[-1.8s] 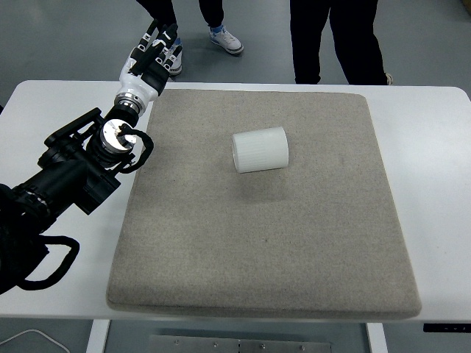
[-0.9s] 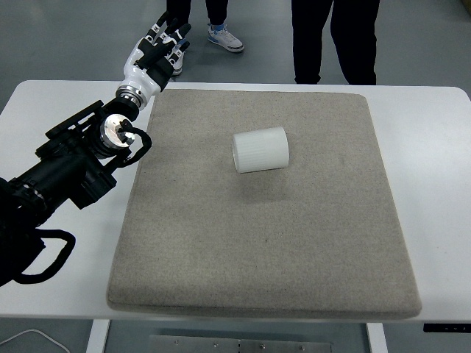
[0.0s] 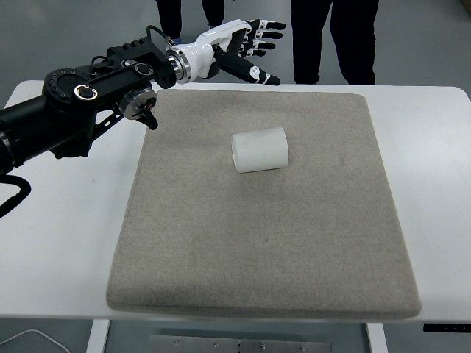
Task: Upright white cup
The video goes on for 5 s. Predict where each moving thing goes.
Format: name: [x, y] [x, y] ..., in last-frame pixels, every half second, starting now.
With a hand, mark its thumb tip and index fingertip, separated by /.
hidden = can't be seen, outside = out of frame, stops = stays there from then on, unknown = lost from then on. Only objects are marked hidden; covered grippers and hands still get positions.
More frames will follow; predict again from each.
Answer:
white cup: [261, 150] [261, 150] [261, 150] [261, 150] [261, 150] [261, 150] [264, 145] [267, 116] [249, 82] [225, 76] [202, 91]
black and white robot hand: [280, 82]/[285, 26] [277, 124]/[288, 72] [276, 154]/[290, 105] [271, 162]/[287, 114] [266, 167]/[283, 120] [267, 173]/[285, 128] [273, 168]/[291, 125] [278, 140]/[294, 95] [259, 105]/[271, 51] [237, 94]/[235, 35] [216, 105]/[206, 51]

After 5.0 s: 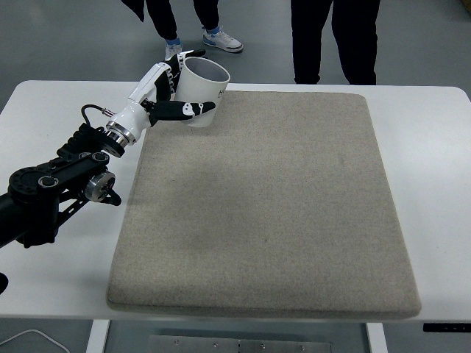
white cup: [201, 91] [198, 96] [206, 121] [210, 133] [206, 137] [204, 134] [198, 141] stops
black and white robot hand: [215, 105]/[205, 51] [212, 108]/[199, 57] [219, 134]/[210, 82] [222, 147]/[215, 96] [219, 150]/[210, 99] [217, 148]/[204, 94] [217, 144]/[200, 87] [207, 119]/[185, 62] [187, 59]/[154, 14] [156, 24]/[120, 0] [164, 42]/[137, 18]

